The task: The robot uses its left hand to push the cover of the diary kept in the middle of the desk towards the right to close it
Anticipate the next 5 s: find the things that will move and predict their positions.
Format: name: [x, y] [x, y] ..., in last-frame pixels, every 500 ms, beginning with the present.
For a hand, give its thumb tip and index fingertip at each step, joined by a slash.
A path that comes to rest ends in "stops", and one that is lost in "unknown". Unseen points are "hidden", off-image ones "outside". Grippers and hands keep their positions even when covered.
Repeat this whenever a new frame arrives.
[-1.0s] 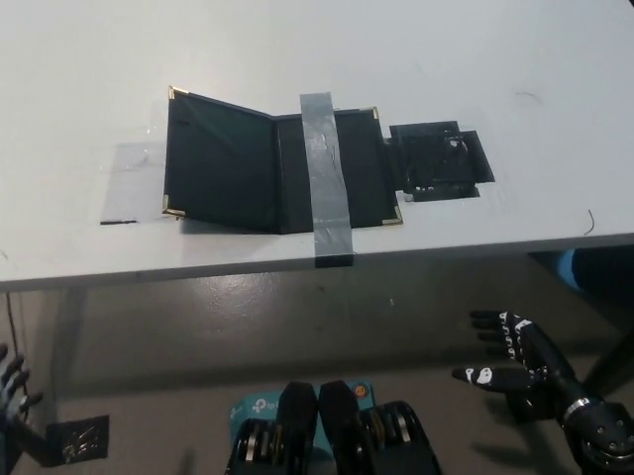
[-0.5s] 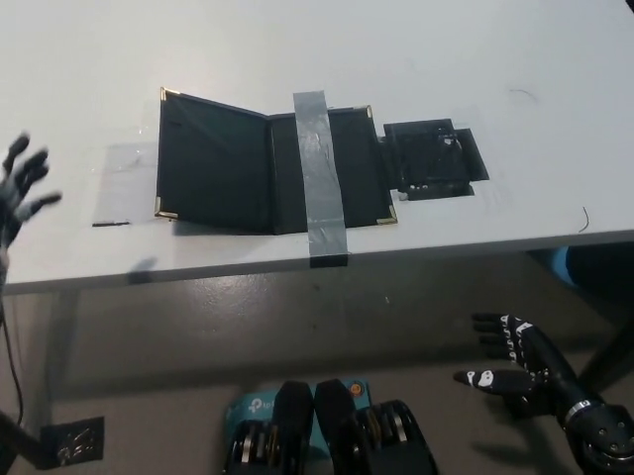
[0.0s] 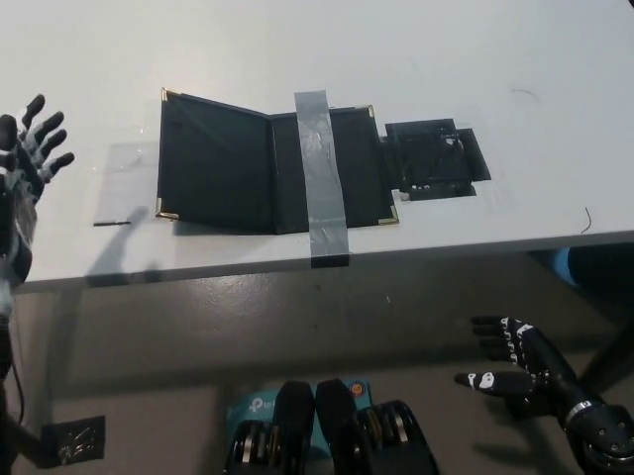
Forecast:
black diary with gold corners: [274, 166] [276, 166] [277, 163] [279, 168] [286, 167] [304, 155] [324, 154] [332, 165] [335, 166] [334, 166] [328, 166]
left robot hand: [6, 119]/[41, 98] [32, 161]/[66, 170] [87, 123]/[127, 136] [80, 144]/[129, 157] [80, 146]/[133, 157] [120, 92]/[175, 101] [203, 88]/[249, 102] [278, 136]/[305, 156] [282, 141]/[304, 156] [241, 100]/[275, 99] [94, 72]/[176, 10]
right robot hand: [457, 378]/[473, 320] [457, 380]/[474, 320] [458, 379]/[474, 319] [455, 379]/[472, 317] [457, 385]/[472, 324] [458, 388]/[474, 325] [454, 391]/[468, 328] [444, 395]/[453, 333] [438, 391]/[444, 329] [445, 392]/[452, 329] [447, 394]/[453, 332]

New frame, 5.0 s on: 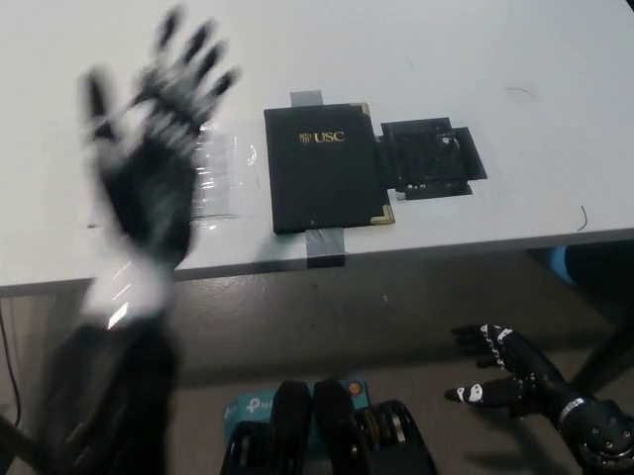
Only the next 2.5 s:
left robot hand: [94, 72]/[176, 10] [0, 289]/[7, 269] [0, 384]/[1, 362] [0, 408]/[1, 389] [0, 384]/[2, 370] [0, 317]/[0, 299]
right robot hand: [447, 394]/[453, 332] [456, 380]/[467, 317] [457, 381]/[469, 318] [450, 383]/[462, 322] [445, 377]/[460, 317] [449, 356]/[470, 298]

